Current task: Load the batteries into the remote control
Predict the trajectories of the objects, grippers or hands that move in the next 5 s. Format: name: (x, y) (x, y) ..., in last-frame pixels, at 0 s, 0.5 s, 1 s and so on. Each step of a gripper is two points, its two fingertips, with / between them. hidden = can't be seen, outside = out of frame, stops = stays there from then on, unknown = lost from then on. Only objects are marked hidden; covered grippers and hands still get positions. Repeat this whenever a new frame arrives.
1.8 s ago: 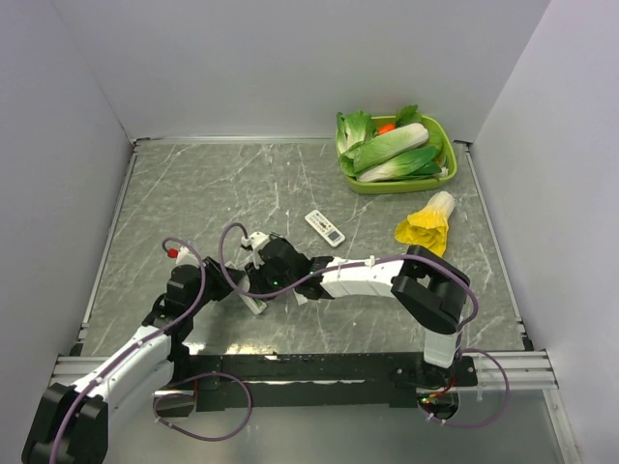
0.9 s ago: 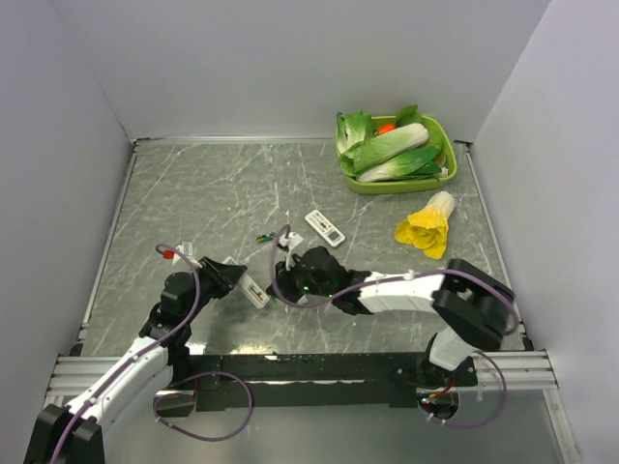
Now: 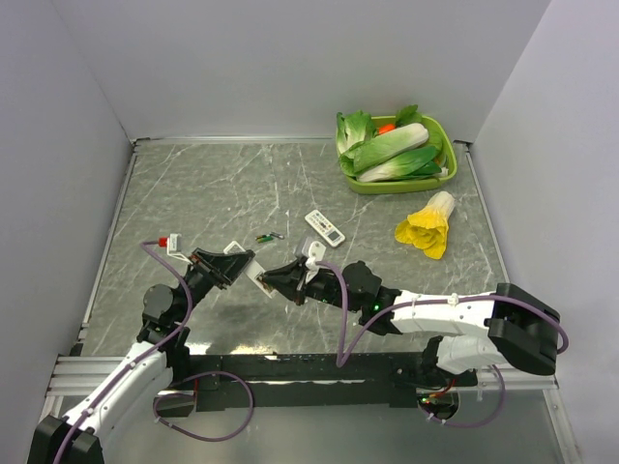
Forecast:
white remote control with open battery compartment: (250, 269) (249, 268) (248, 267) (246, 267) (247, 267) (246, 266) (247, 266) (250, 269) (256, 276) (258, 279) (258, 281)
green battery: hidden hidden hidden hidden hidden (261, 280) (263, 280) (264, 283) (267, 290) (268, 294) (268, 296)
robot's left gripper: (251, 251)/(252, 251) (251, 251)/(252, 251) (248, 249)/(249, 250) (246, 249)/(247, 249) (248, 249)/(249, 249) (247, 249)/(248, 249) (247, 248)/(248, 248) (250, 250)/(250, 250) (257, 257)/(257, 257) (259, 261)/(260, 261) (260, 263)/(261, 262)
robot's right gripper: (262, 277)/(263, 275) (259, 279)/(260, 277) (255, 277)/(256, 275) (256, 276)/(257, 274) (255, 278)/(256, 274) (252, 284)/(257, 274) (251, 287)/(258, 272) (259, 284)/(267, 263) (274, 284)/(274, 261) (272, 294)/(267, 278) (269, 298)/(263, 282)

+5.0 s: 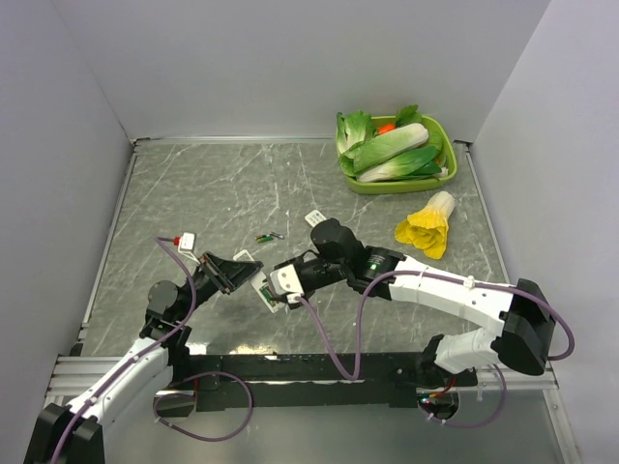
white remote control with open battery compartment: (258, 281) (258, 281) (258, 281) (257, 280) (253, 278) (248, 273) (245, 271) (244, 271) (241, 268) (240, 266) (235, 264)
green battery: (268, 296) (268, 296) (268, 296) (267, 294) (264, 290) (260, 285) (258, 284) (256, 284) (254, 282) (254, 281) hidden
robot's left gripper: (260, 263)/(261, 262) (261, 263)/(261, 263) (261, 263)/(261, 263) (260, 262)/(261, 262) (255, 259)/(256, 258) (247, 254)/(247, 252) (245, 252)/(245, 251) (247, 254)/(248, 254) (245, 252)/(246, 252) (241, 250)/(244, 250) (237, 248)/(239, 248)
robot's right gripper: (269, 298)/(263, 282) (268, 299)/(262, 285) (266, 299)/(261, 285) (264, 297)/(260, 287) (261, 295)/(258, 286) (258, 289)/(256, 281) (255, 287)/(254, 282) (253, 291)/(252, 288) (254, 298)/(253, 294) (254, 287)/(257, 271) (246, 287)/(253, 272)

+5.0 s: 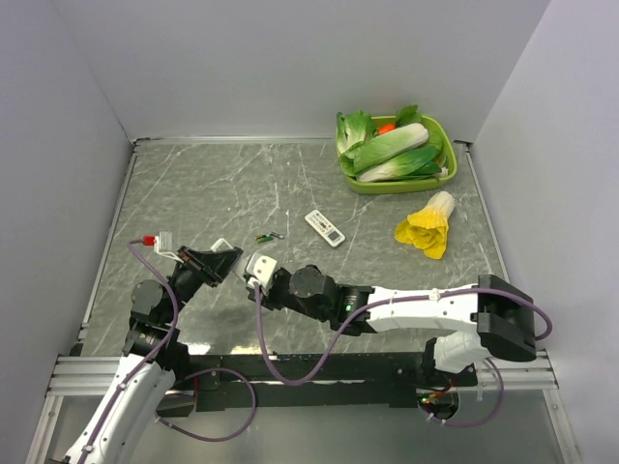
white remote control with open battery compartment: (235, 264) (230, 262) (227, 259) (227, 259) (226, 258) (225, 258) (225, 258) (223, 257) (225, 257) (229, 260) (234, 263)
robot's left gripper: (236, 248)/(239, 248) (232, 247)/(235, 247) (226, 243)/(229, 243) (224, 243)/(227, 242) (221, 243)/(224, 243) (221, 243)/(224, 243) (221, 243)/(224, 243) (220, 242)/(223, 241) (218, 243)/(221, 241) (219, 243)/(222, 242) (230, 245)/(233, 246)
robot's right gripper: (246, 287)/(253, 272) (238, 285)/(247, 270) (238, 280)/(246, 268) (235, 279)/(243, 267) (235, 285)/(245, 268) (234, 279)/(243, 262) (229, 277)/(237, 263) (229, 276)/(235, 264) (231, 273)/(233, 269) (228, 278)/(232, 271) (250, 280)/(262, 254)

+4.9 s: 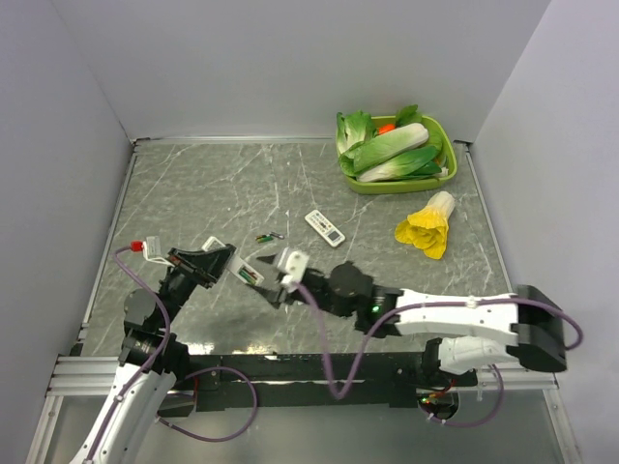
white remote control with open battery compartment: (233, 262) (238, 268) (242, 273) (241, 274) (240, 272) (238, 270) (235, 270) (234, 269) (224, 266) (203, 259) (185, 253)
green battery: (248, 276) (251, 284) (253, 290) (253, 290) (252, 288) (251, 286) (248, 286) (247, 284) (238, 279) (217, 272) (200, 266)
robot's left gripper: (229, 245)/(232, 245) (239, 248)/(241, 251) (243, 254)/(245, 257) (244, 255)/(246, 258) (243, 253)/(244, 257) (240, 250)/(242, 254) (239, 251)/(240, 253) (236, 250)/(237, 250) (225, 250)/(228, 248) (190, 237)/(196, 234) (178, 237)/(184, 235)
robot's right gripper: (246, 281)/(256, 258) (271, 290)/(280, 264) (264, 298)/(269, 279) (262, 300)/(266, 285) (259, 296)/(262, 281) (257, 291)/(260, 280) (255, 290)/(258, 284) (255, 292)/(261, 280) (272, 264)/(290, 240) (268, 249)/(279, 230) (261, 250)/(266, 235)

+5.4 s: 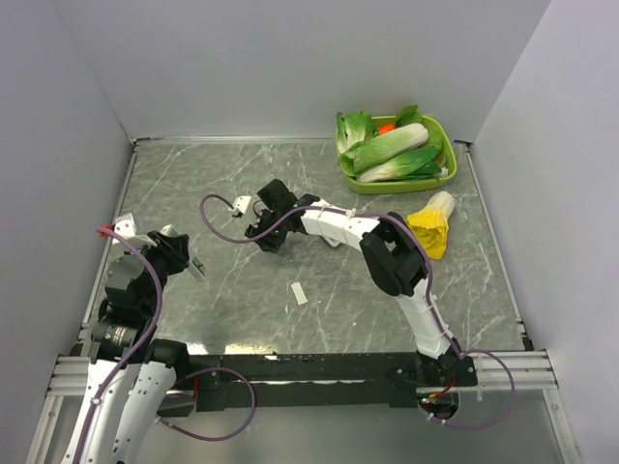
white remote control with open battery compartment: (184, 253) (185, 253) (186, 253) (186, 253) (186, 253) (186, 253) (186, 253) (187, 253) (187, 254) (188, 254) (198, 256)
green battery: (198, 266) (199, 266) (199, 266) (199, 266) (199, 266) (199, 266) (200, 266) (201, 267) (201, 268) (202, 268) (212, 270)
robot's right gripper: (263, 250)/(267, 238) (265, 244)/(269, 233) (266, 245)/(270, 237) (267, 246)/(270, 238) (263, 248)/(266, 234) (256, 247)/(257, 232) (261, 252)/(262, 239) (266, 255)/(267, 245) (274, 260)/(275, 251) (279, 263)/(281, 254) (285, 264)/(285, 261)

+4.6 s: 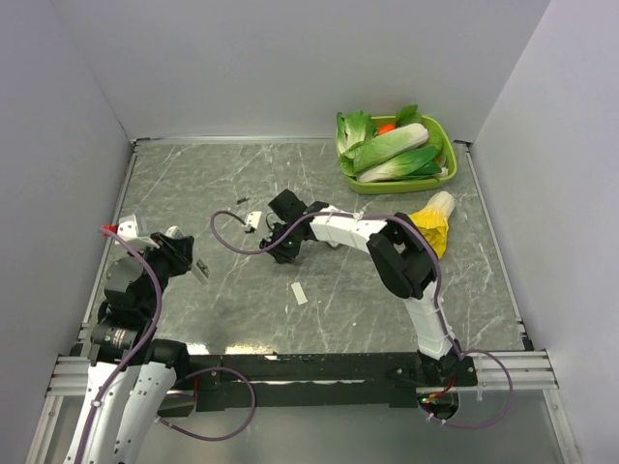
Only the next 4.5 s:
white remote control with open battery compartment: (188, 254) (200, 256) (213, 259) (227, 262) (233, 263) stops
green battery: (202, 268) (214, 271) (227, 274) (240, 276) (246, 276) stops
robot's left gripper: (183, 238)/(190, 237) (192, 239)/(198, 238) (231, 254)/(234, 254) (232, 248)/(234, 249) (227, 244)/(229, 244) (226, 242)/(227, 241) (226, 242)/(227, 241) stops
robot's right gripper: (280, 263)/(282, 255) (287, 265)/(288, 263) (298, 275)/(298, 274) (300, 266)/(301, 265) (274, 272)/(274, 270) (259, 275)/(260, 274) stops

